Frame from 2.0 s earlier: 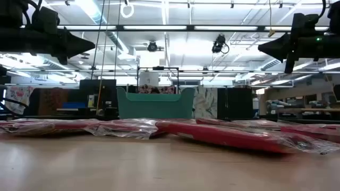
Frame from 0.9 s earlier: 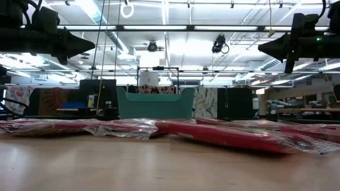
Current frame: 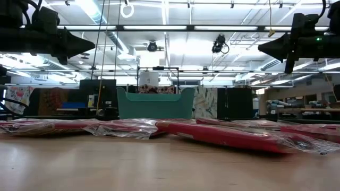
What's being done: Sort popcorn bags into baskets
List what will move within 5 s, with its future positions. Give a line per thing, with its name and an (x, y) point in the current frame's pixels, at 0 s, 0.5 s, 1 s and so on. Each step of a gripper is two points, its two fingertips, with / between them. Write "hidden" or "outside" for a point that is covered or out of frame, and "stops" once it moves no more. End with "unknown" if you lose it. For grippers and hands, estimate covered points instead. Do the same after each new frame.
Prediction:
robot's left gripper: (94, 46)/(95, 45) (94, 46)/(94, 45) (94, 43)/(94, 42) (93, 24)/(92, 22) (104, 40)/(103, 37) (101, 64)/(99, 59) (78, 82)/(75, 79) (67, 105)/(59, 107) (60, 116)/(53, 121) (57, 117)/(50, 124) (53, 122)/(47, 130)
robot's right gripper: (258, 47)/(258, 48) (258, 47)/(258, 48) (258, 47)/(258, 48) (258, 46)/(258, 47) (263, 28)/(263, 29) (262, 18)/(261, 20) (254, 27)/(253, 28) (232, 25)/(231, 25) (224, 35)/(224, 36) (219, 32)/(219, 33) (219, 33)/(218, 33)

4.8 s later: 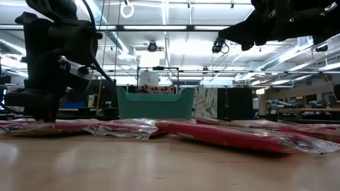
red wrapped popcorn bag: (49, 123) (49, 122) (70, 106) (111, 85) (147, 81) hidden hidden hidden hidden hidden hidden
red wrapped popcorn bag: (54, 128) (54, 128) (54, 128) (54, 128) (54, 128) (54, 128) (54, 128) (54, 128) (56, 127) (57, 126) (65, 125)
robot's left gripper: (53, 122)/(46, 130) (52, 124)/(50, 128) (61, 107)/(61, 108) (115, 71)/(115, 71) (148, 75)/(148, 75) (154, 95)/(154, 95) (155, 90)/(153, 94) (145, 83)/(143, 81) (85, 102)/(76, 97) (73, 124)/(63, 127) (101, 110)/(92, 115)

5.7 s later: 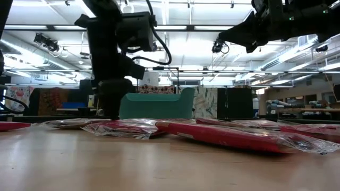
red wrapped popcorn bag: (78, 124) (76, 124) (78, 120) (87, 110) (85, 124) (85, 124) (89, 120) (93, 117) (122, 95) (149, 74) hidden
robot's left gripper: (112, 116)/(117, 121) (103, 125)/(107, 132) (89, 127)/(89, 128) (94, 98)/(94, 98) (107, 87)/(107, 87) (99, 116)/(94, 122) (97, 123)/(92, 130) (94, 122)/(94, 123) (126, 74)/(126, 74) (151, 67)/(151, 67) (154, 88)/(154, 89)

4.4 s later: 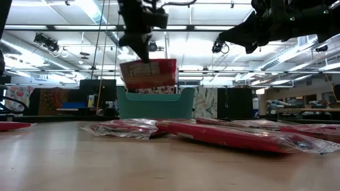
red wrapped popcorn bag: (7, 126) (7, 126) (7, 126) (7, 126) (7, 126) (24, 125) (71, 123) (73, 124) (73, 124) (73, 124) (76, 121)
robot's left gripper: (148, 63)/(148, 63) (155, 84)/(155, 84) (155, 83)/(154, 85) (96, 89)/(90, 83) outside (3, 125)/outside (90, 119)/(79, 125) (95, 100)/(88, 103) (92, 110)/(90, 115) (82, 120)/(77, 130) (76, 127)/(75, 129)

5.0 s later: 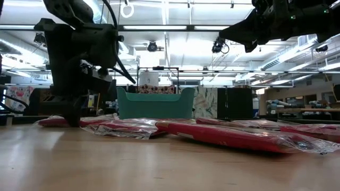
red wrapped popcorn bag: (76, 121) (91, 107) (138, 70) (149, 86) (155, 96) hidden hidden hidden hidden hidden hidden
red wrapped popcorn bag: (130, 128) (130, 128) (130, 128) (130, 128) (130, 128) (127, 128) (120, 127) (112, 126) (109, 126) (107, 126) (105, 125)
robot's left gripper: (76, 127)/(75, 129) (93, 101)/(93, 101) (135, 62)/(135, 62) (152, 75)/(152, 75) (152, 92)/(152, 95) (167, 87)/(165, 87) (153, 122)/(151, 120) (130, 130)/(117, 134) (126, 101)/(117, 103) (123, 110)/(119, 115) (116, 124)/(110, 134)

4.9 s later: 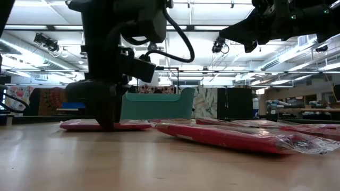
red wrapped popcorn bag: (105, 125) (106, 123) (117, 105) (127, 87) hidden hidden hidden hidden hidden hidden hidden
red wrapped popcorn bag: (174, 124) (174, 124) (174, 124) (174, 124) (174, 124) (174, 124) (174, 124) (171, 124) (165, 124) (165, 124) (142, 123)
robot's left gripper: (117, 123)/(111, 133) (112, 127)/(111, 128) (120, 93)/(120, 93) (143, 58)/(143, 58) (159, 65)/(159, 65) (156, 94)/(155, 96) (174, 79)/(173, 80) (175, 116)/(174, 118) (123, 120)/(119, 122) (171, 111)/(170, 114) (150, 127)/(148, 130)

